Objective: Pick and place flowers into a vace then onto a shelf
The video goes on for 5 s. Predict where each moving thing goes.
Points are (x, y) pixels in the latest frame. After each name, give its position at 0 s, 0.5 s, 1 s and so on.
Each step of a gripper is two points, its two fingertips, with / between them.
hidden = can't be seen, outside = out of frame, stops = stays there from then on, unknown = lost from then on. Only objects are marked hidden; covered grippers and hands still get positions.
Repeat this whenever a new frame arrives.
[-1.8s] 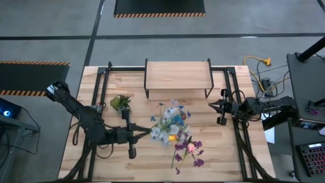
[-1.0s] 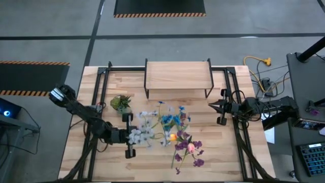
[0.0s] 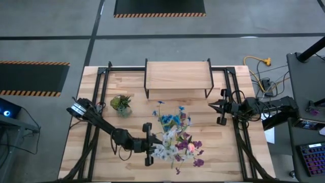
pale blue flower bunch: (167, 144) (170, 144) (172, 143) (173, 139) (173, 135) (173, 134) (174, 134) (172, 135) (171, 136) stops
blue flower sprig: (169, 120) (170, 120) (171, 121) (171, 121) (167, 120) (164, 117) stops
purple flower sprig: (184, 147) (184, 147) (184, 147) (183, 146) (181, 143) stops
yellow tulip: (168, 136) (167, 136) (167, 134) (168, 132) (169, 128) stops
robot's left gripper: (165, 144)/(165, 144) (167, 143)/(167, 144) (169, 143)/(169, 144) (170, 142)/(170, 142) (167, 136)/(167, 136) (166, 134)/(166, 135) (167, 134)/(167, 136) (165, 131)/(166, 139) (161, 127)/(161, 136) (157, 125)/(157, 134) (152, 128)/(152, 137)

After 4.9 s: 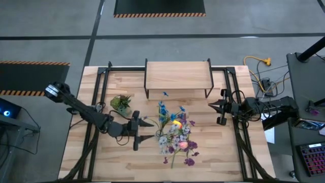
robot's left gripper: (153, 126)/(153, 135) (150, 138)/(149, 146) (154, 153)/(154, 162) (165, 160)/(168, 168) (171, 161)/(176, 168) (172, 155)/(178, 161) (173, 151)/(179, 156) (175, 147)/(180, 152) (175, 148)/(178, 151) (174, 151)/(176, 152) (176, 153)/(177, 155)

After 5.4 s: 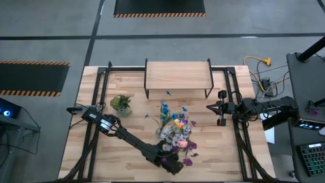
dark red tulip: (178, 140) (178, 140) (178, 140) (178, 142) (175, 147) (170, 151) (162, 154) (155, 157) (155, 157) (152, 152) (153, 153)
robot's left gripper: (178, 156)/(179, 157) (178, 155)/(181, 159) (177, 155)/(181, 159) (176, 157)/(177, 158) (173, 158)/(173, 158) (163, 158)/(163, 158) (150, 158)/(150, 158) (146, 161)/(146, 161) (146, 160)/(147, 162) (153, 151)/(155, 154) (151, 154)/(152, 155)

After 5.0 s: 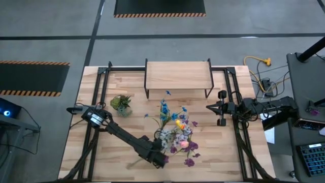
dark red tulip: (153, 153) (145, 157) (138, 161) (133, 158) (135, 145) (140, 131) (144, 123) (148, 125) (152, 126) (157, 128) (158, 128)
robot's left gripper: (151, 154)/(152, 155) (147, 158)/(147, 158) (137, 164)/(137, 164) (134, 161)/(134, 161) (134, 149)/(134, 149) (140, 139)/(140, 139) (145, 121)/(145, 121) (150, 122)/(150, 122) (156, 126)/(156, 126) (159, 127)/(159, 127) (161, 130)/(161, 130)

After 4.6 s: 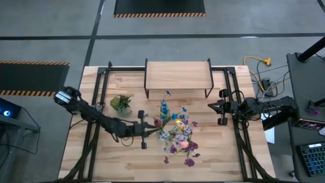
dark red tulip: (158, 128) (158, 128) (164, 128) (167, 127) stops
robot's left gripper: (160, 128)/(160, 128) (160, 130)/(160, 130) (160, 127)/(160, 131) (154, 123)/(154, 129) (139, 116)/(139, 122) (129, 113)/(129, 113) (127, 107)/(127, 107) (127, 111)/(127, 111) stops
robot's right gripper: (208, 105)/(208, 105) (208, 105)/(208, 105) (208, 105)/(208, 105) (208, 105)/(208, 105) (208, 105)/(208, 105) (207, 105)/(207, 105) (207, 105)/(207, 105) (205, 108)/(205, 103) (205, 124)/(203, 117) (212, 141)/(207, 134) (210, 146)/(204, 137)

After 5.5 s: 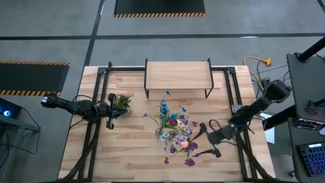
pale blue flower bunch: (172, 136) (172, 136) (172, 136) (173, 137) (177, 138) (180, 139) (180, 140) (179, 141) (183, 146) (186, 157) (183, 162)
blue flower sprig: (165, 114) (165, 114) (165, 114) (166, 114) (166, 115) (166, 115) (167, 115) (167, 116) (168, 117) (171, 120) (171, 120)
purple flower sprig: (180, 142) (180, 142) (180, 142) (183, 142) (187, 142) (189, 141) (187, 143) (190, 143) (195, 141) (201, 137) (202, 134)
yellow tulip: (172, 128) (172, 128) (172, 128) (173, 128) (174, 128) (173, 128) (172, 131) (172, 131) (173, 131) (177, 132) (178, 131)
pink tulip: (176, 140) (176, 140) (176, 140) (178, 141) (181, 140) (184, 140) (183, 143) (183, 142) (188, 139) (197, 136) (198, 135)
robot's right gripper: (198, 153)/(192, 140) (190, 154)/(186, 140) (187, 154)/(184, 143) (187, 152)/(185, 145) (193, 148)/(191, 142) (194, 150)/(192, 144) (197, 151)/(195, 145) (208, 150)/(204, 144) (214, 147)/(210, 140) (213, 142)/(209, 135) (210, 137)/(207, 130)

